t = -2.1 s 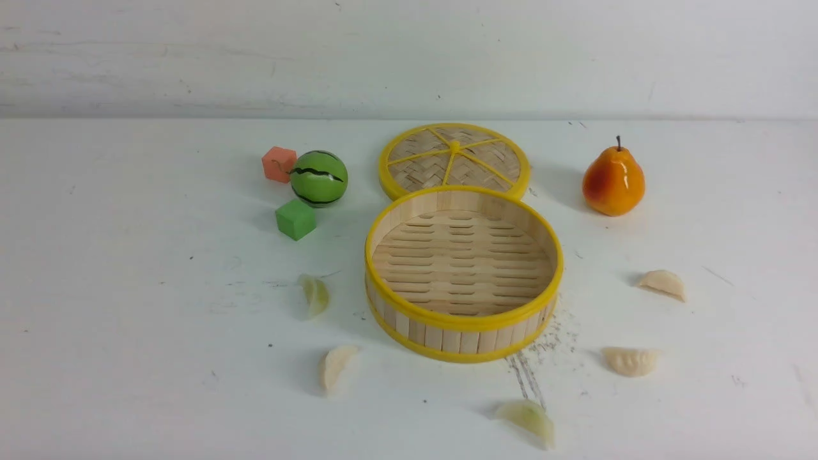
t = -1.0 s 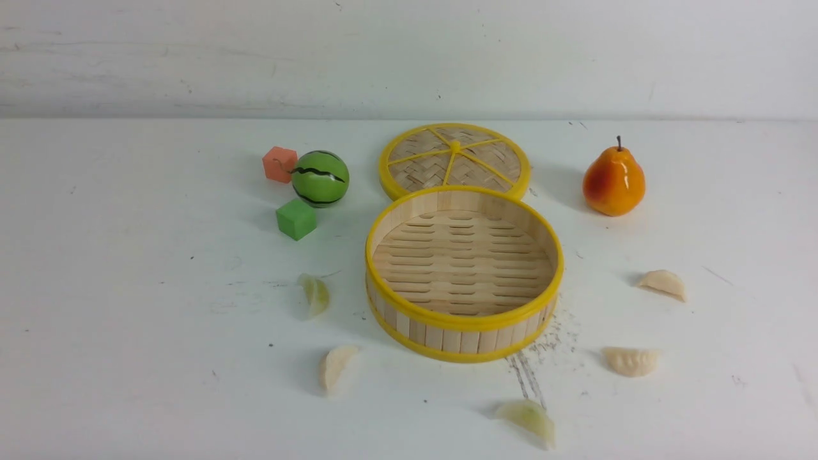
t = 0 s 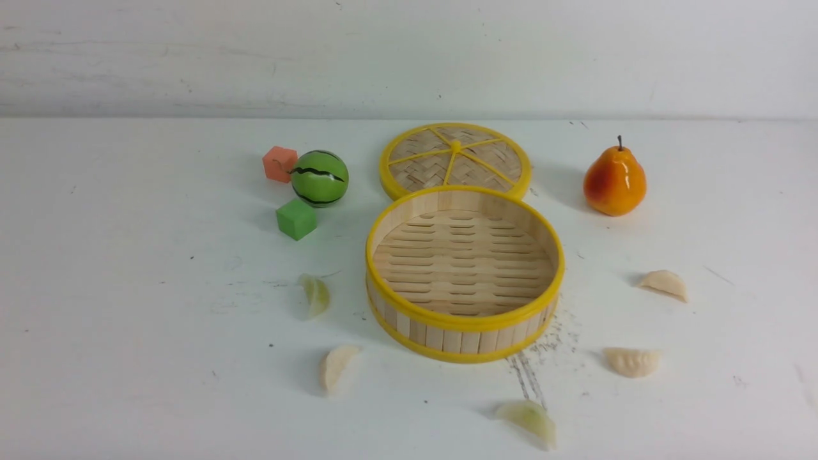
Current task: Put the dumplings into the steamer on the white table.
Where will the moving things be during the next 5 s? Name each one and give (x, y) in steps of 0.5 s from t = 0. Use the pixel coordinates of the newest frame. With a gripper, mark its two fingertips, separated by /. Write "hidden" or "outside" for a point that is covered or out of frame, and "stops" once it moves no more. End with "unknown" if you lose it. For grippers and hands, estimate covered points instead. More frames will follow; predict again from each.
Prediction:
pale green dumpling: (314, 295) (314, 295) (314, 295) (314, 295) (314, 295) (314, 295) (314, 295) (314, 295) (314, 295) (303, 289) (408, 238)
robot's left gripper: outside outside outside outside/(53, 439) outside outside (81, 322)/(81, 322) (256, 248)/(303, 247) (297, 275)/(344, 272) (303, 284)/(323, 284) (471, 182)/(493, 183)
robot's right gripper: outside outside outside outside outside outside (658, 329)/(658, 329) (656, 373)/(657, 372) (653, 355)/(655, 354) (650, 367)/(653, 364) (693, 388)/(696, 383)

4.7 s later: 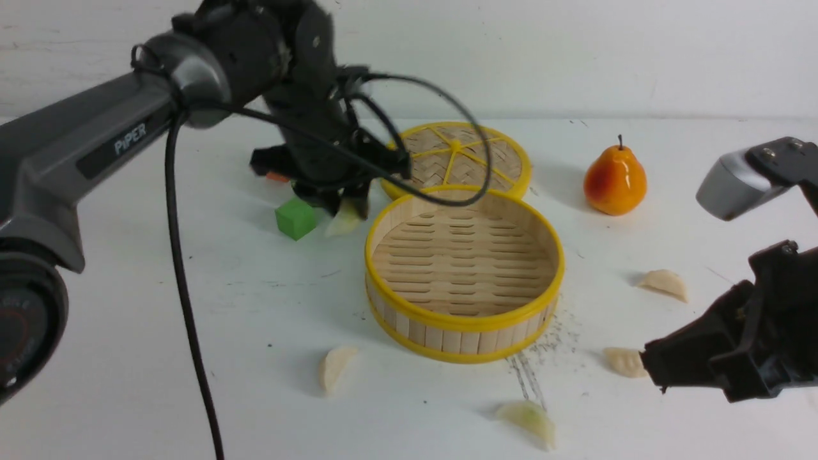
pale green dumpling: (344, 218) (451, 250) (493, 256) stops
white dumpling: (337, 368) (337, 368) (337, 368) (337, 368) (337, 368) (337, 368) (337, 368) (334, 355) (398, 267) (454, 228) (461, 243)
robot's left gripper: (345, 214)/(365, 214) (502, 228)/(523, 229) (490, 241)/(514, 239) (447, 154)/(510, 157) (396, 106)/(461, 113) (280, 344)/(337, 366) (296, 340)/(346, 354) (315, 369)/(346, 379) (385, 234)/(406, 235) (451, 242)/(469, 240) (437, 248)/(476, 245)
robot's right gripper: (649, 366)/(652, 363) (767, 398)/(770, 392) outside outside outside outside outside outside outside outside outside

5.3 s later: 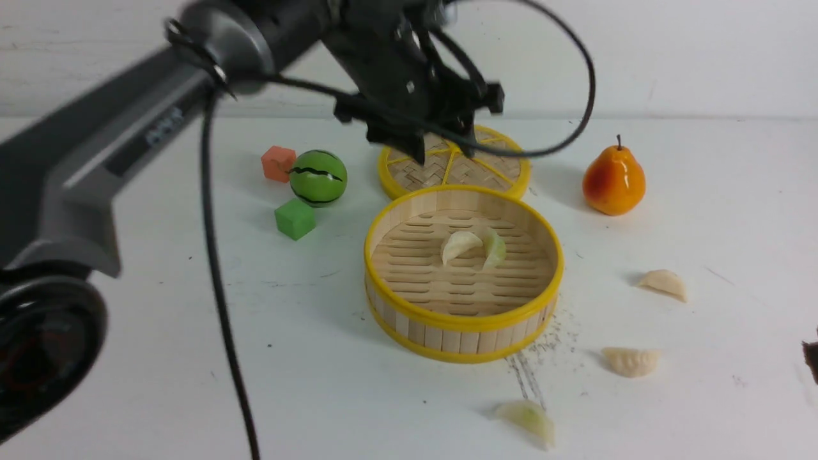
pale green dumpling: (528, 420) (528, 420) (528, 421) (531, 423) (510, 369) (460, 287) (424, 264) stops
robot's left gripper: (426, 151)/(472, 149) outside (92, 391)/(92, 391) outside outside outside outside outside outside stops
robot's right gripper: (816, 362)/outside (670, 352)/(670, 352) (570, 419)/(578, 408) (517, 428)/(549, 384) (526, 418)/(537, 402) (440, 236)/(459, 227) (407, 264)/(426, 257) (436, 225)/(474, 204) (615, 284)/(652, 257) (625, 373)/(633, 334) (623, 363)/(626, 349)

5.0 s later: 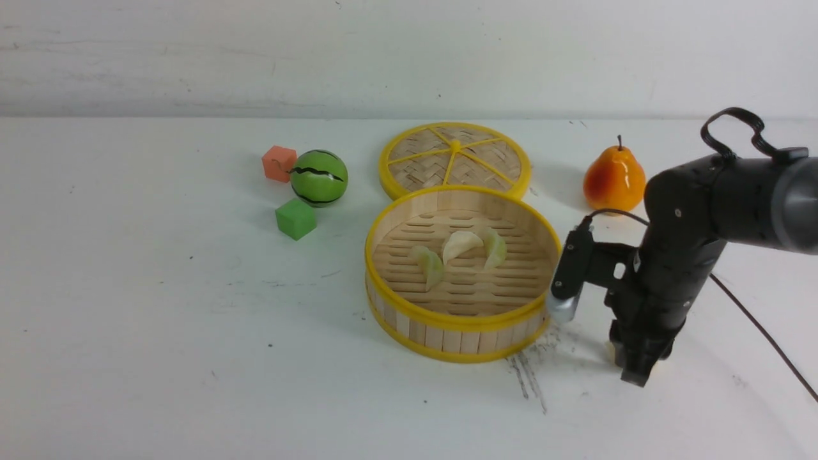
cream pleated dumpling: (633, 358) (604, 367) (603, 368) (603, 369) (603, 369) (563, 346) (507, 312) (467, 290) (460, 291) stops
robot's right gripper: (624, 365)/(627, 349) (532, 273)/(532, 273) (540, 262)/(541, 261) (614, 349)/(624, 347) (561, 357)/(623, 367) (595, 376)/(617, 376) (487, 251)/(508, 246) (452, 294)/(478, 286) (552, 200)/(596, 182) (649, 256)/(683, 243) (649, 300)/(671, 283)

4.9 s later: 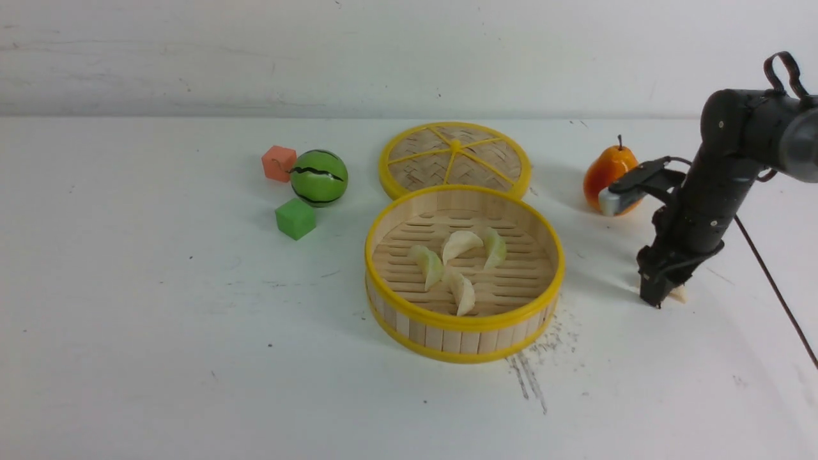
cream dumpling: (665, 286) (643, 234) (575, 258) (511, 282) (491, 290) stops
robot's right gripper: (649, 302)/(672, 282) (628, 245)/(646, 238) (492, 255)/(512, 248) (495, 287)/(518, 279) (500, 236)/(532, 223) (569, 124)/(569, 124) (744, 180)/(745, 180) outside outside outside outside

